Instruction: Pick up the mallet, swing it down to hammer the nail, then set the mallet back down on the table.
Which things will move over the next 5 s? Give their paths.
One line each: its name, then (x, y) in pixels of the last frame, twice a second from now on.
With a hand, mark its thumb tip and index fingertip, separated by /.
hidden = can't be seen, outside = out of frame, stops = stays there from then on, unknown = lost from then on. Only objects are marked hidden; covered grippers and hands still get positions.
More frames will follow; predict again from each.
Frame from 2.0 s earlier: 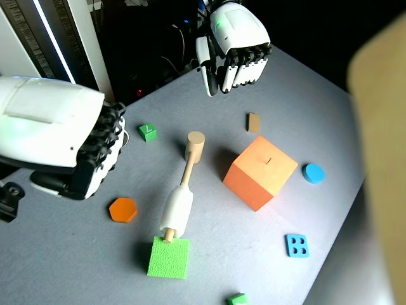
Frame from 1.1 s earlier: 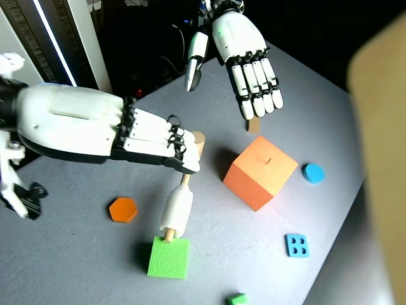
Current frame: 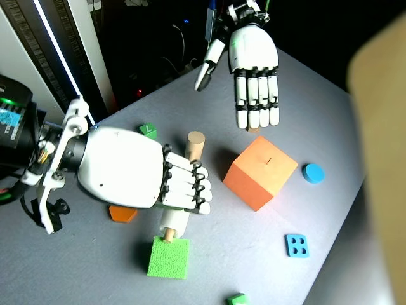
wooden mallet with white grip: (181, 190) (181, 190) (181, 190) (181, 190) (181, 190) (181, 191) (181, 191) (180, 190) (180, 190) (176, 189) (169, 188)
left robot hand: (152, 162)/(205, 173) (160, 170)/(214, 181) (170, 178)/(231, 200) (169, 182)/(228, 202) (169, 185)/(225, 204) (167, 189)/(225, 209) (166, 190)/(223, 212) (165, 190)/(213, 210) (167, 188)/(200, 203) (166, 185)/(188, 198) (161, 182)/(178, 194)
right robot hand: (197, 90)/(242, 127) (204, 93)/(247, 130) (202, 104)/(243, 142) (206, 108)/(248, 146) (210, 112)/(254, 150) (211, 115)/(254, 152) stops

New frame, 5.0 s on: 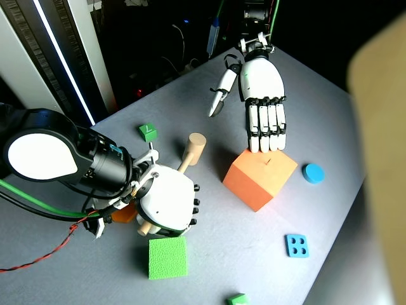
wooden mallet with white grip: (169, 188) (159, 186) (142, 182) (170, 164) (190, 158) (192, 188) (216, 191) (235, 172) (224, 186) (205, 194) (194, 184)
left robot hand: (161, 182)/(178, 194) (151, 177)/(168, 191) (134, 168)/(154, 189) (166, 150)/(189, 173) (184, 145)/(204, 168) (185, 170)/(203, 196) (209, 175)/(227, 198) (228, 159)/(249, 180) (217, 173)/(234, 193) (198, 180)/(216, 201) (188, 172)/(205, 191)

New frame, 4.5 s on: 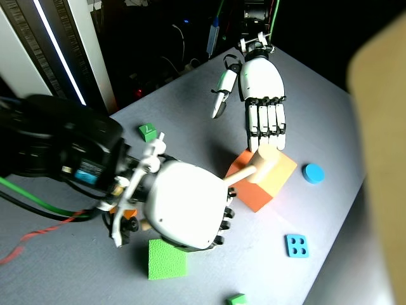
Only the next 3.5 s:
wooden mallet with white grip: (205, 194) (194, 184) (183, 174) (173, 163) (172, 172) (171, 180) (171, 184) (171, 184)
left robot hand: (198, 180)/(216, 201) (188, 172)/(205, 191) (178, 164)/(195, 181) (169, 156)/(184, 170) (166, 162)/(187, 173) (162, 167)/(189, 177) (153, 163)/(188, 174) (143, 156)/(185, 169)
right robot hand: (214, 118)/(254, 152) (215, 116)/(256, 151) (215, 115)/(258, 150) (216, 114)/(260, 149) (216, 105)/(261, 141) (216, 96)/(262, 133) (216, 89)/(262, 128) (217, 85)/(262, 125)

